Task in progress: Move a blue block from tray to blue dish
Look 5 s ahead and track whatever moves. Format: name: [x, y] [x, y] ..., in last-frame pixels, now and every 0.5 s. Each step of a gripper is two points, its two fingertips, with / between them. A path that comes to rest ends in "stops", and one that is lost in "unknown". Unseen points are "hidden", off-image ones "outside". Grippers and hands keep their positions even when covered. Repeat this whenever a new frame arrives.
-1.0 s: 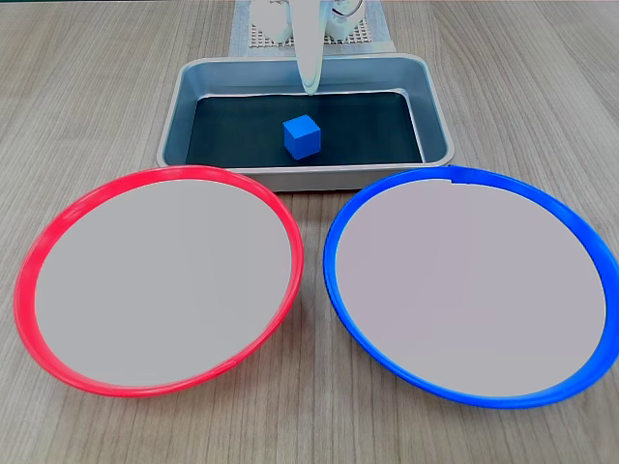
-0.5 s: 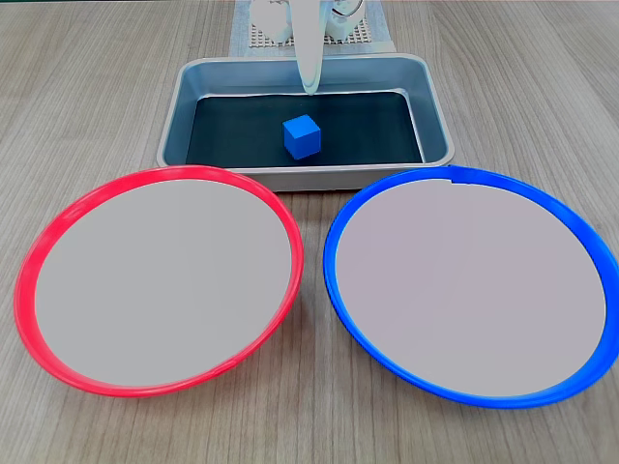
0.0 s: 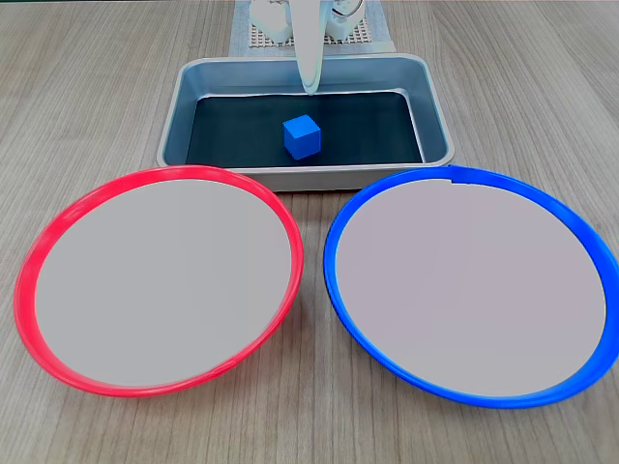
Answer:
blue block: [302, 137] [302, 137] [302, 137] [302, 137] [302, 137] [300, 138] [294, 137] [288, 127] [348, 99] [454, 199] [476, 288]
white robot gripper: [310, 93]/[309, 85] [310, 93]/[309, 85] [270, 69]/[279, 63] [254, 61]/[272, 55] [288, 98]/[317, 85] [263, 137]/[307, 118] [270, 151]/[316, 135] [273, 145]/[308, 133] [329, 117]/[371, 112] [427, 201]/[483, 205] [479, 243]/[582, 217]

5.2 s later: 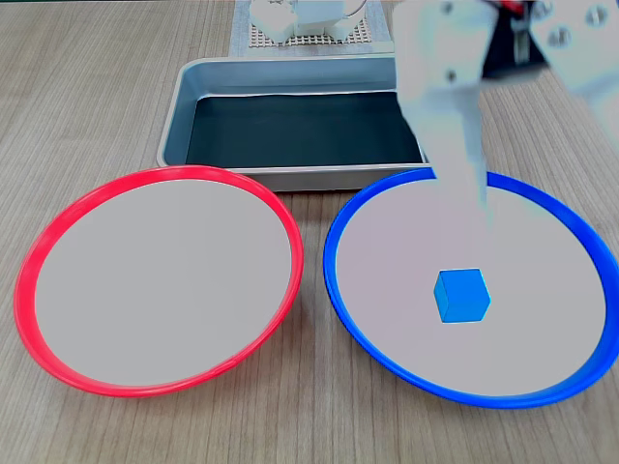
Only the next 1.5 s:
white robot gripper: [486, 226]/[617, 178] outside [321, 89]/[320, 80] [315, 93]/[314, 86]

